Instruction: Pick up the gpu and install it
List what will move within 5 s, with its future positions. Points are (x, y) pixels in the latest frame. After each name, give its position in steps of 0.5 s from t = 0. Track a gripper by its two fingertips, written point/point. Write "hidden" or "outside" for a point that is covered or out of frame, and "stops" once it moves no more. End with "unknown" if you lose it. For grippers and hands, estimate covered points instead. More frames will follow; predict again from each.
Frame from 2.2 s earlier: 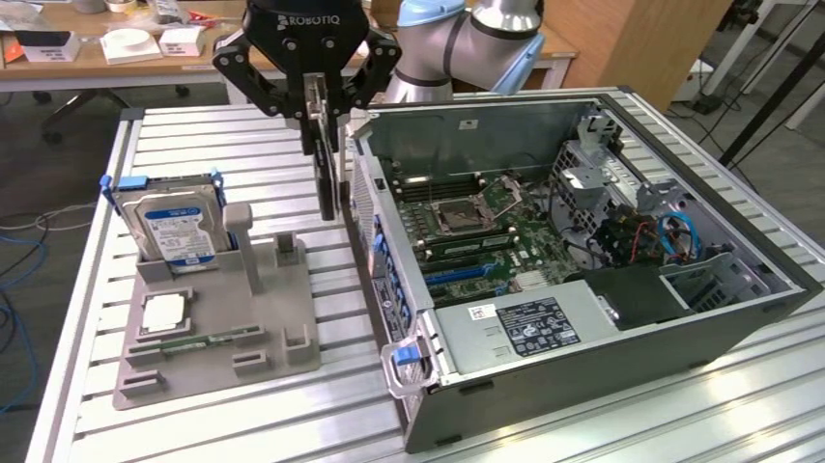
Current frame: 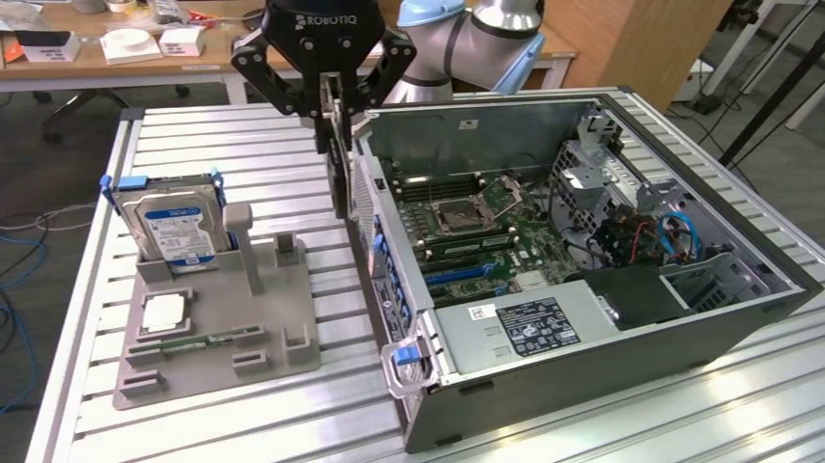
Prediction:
graphics card: (339, 154) (343, 154) (345, 154) (349, 154) (353, 154) (356, 153) (360, 153) (364, 153) (367, 153) (371, 153) (375, 152)
gripper: (343, 147)/(325, 149) (346, 147)/(328, 149) (350, 147)/(331, 149) (353, 147)/(334, 148) (356, 146)/(338, 148) (359, 146)/(341, 148) (363, 146)/(345, 147) (366, 145)/(349, 147) (370, 145)/(352, 147) (374, 145)/(356, 146) (377, 144)/(360, 146)

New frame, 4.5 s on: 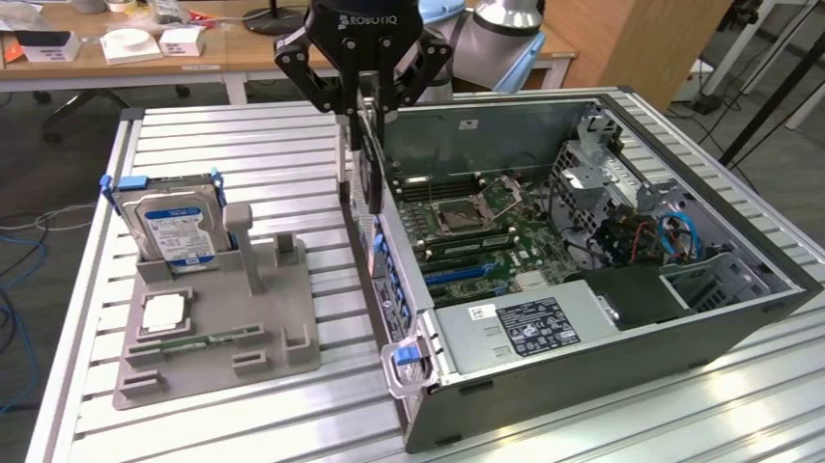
graphics card: (371, 153) (375, 152) (379, 152) (383, 152) (387, 152) (391, 152) (395, 151) (399, 151) (403, 151) (407, 150) (411, 150)
gripper: (374, 145)/(356, 146) (377, 144)/(360, 146) (382, 144)/(364, 146) (385, 144)/(368, 145) (390, 143)/(372, 145) (394, 143)/(376, 145) (397, 143)/(380, 144) (402, 142)/(384, 144) (405, 142)/(388, 144) (409, 142)/(392, 143) (412, 141)/(395, 143)

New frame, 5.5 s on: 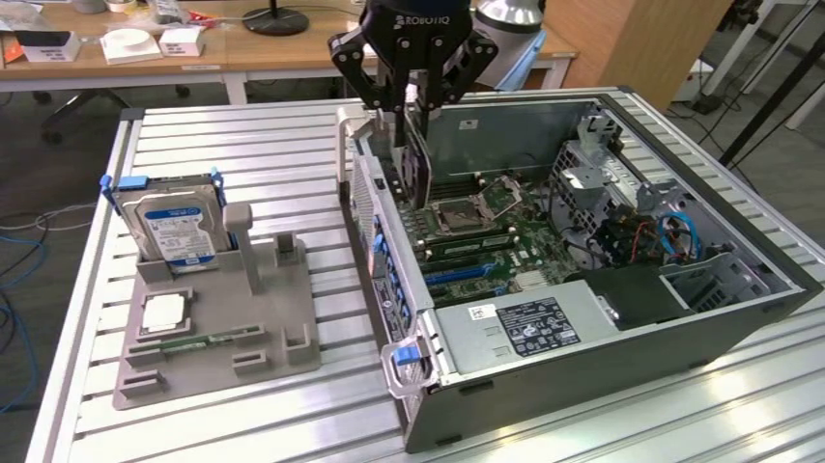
graphics card: (414, 149) (418, 149) (422, 149) (426, 148) (430, 148) (434, 148) (438, 147) (442, 147) (446, 146) (450, 146) (454, 146)
gripper: (415, 141)/(398, 143) (418, 141)/(402, 142) (422, 141)/(406, 142) (426, 140)/(410, 142) (430, 140)/(414, 141) (435, 139)/(418, 141) (439, 139)/(422, 141) (443, 139)/(427, 140) (447, 138)/(431, 140) (451, 138)/(435, 140) (455, 138)/(439, 139)

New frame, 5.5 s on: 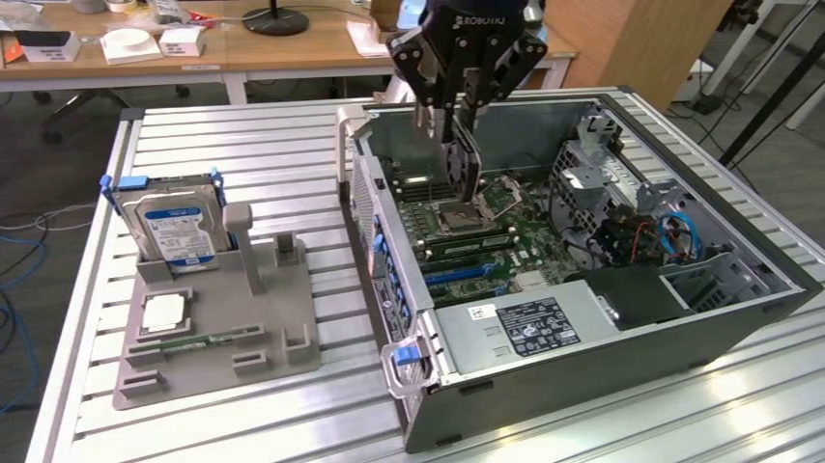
graphics card: (458, 145) (462, 145) (466, 145) (471, 144) (476, 144) (480, 143) (484, 143) (488, 142) (491, 141) stops
gripper: (459, 137)/(443, 139) (464, 137)/(448, 139) (468, 137)/(452, 138) (473, 136)/(458, 138) (478, 136)/(463, 137) (483, 135)/(468, 137) (488, 135)/(472, 136) (491, 135)/(476, 136) (494, 134)/(479, 136) (498, 134)/(483, 136) (501, 134)/(486, 135)

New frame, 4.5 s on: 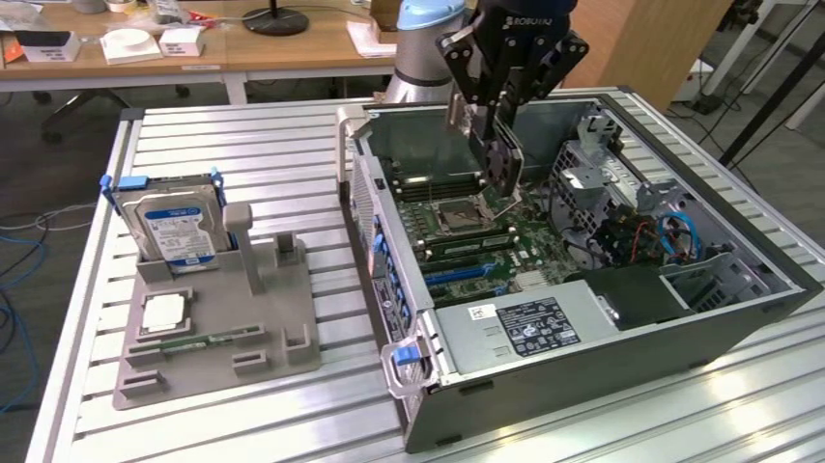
graphics card: (495, 141) (498, 141) (502, 141) (507, 140) (511, 140) (517, 139) (522, 138) (526, 137) (530, 137) (535, 136) (540, 136)
gripper: (498, 134)/(483, 136) (501, 134)/(486, 135) (504, 133)/(489, 135) (510, 133)/(495, 134) (516, 133)/(501, 134) (521, 132)/(507, 133) (527, 132)/(513, 133) (532, 131)/(518, 133) (537, 131)/(522, 132) (542, 130)/(528, 132) (547, 130)/(533, 131)

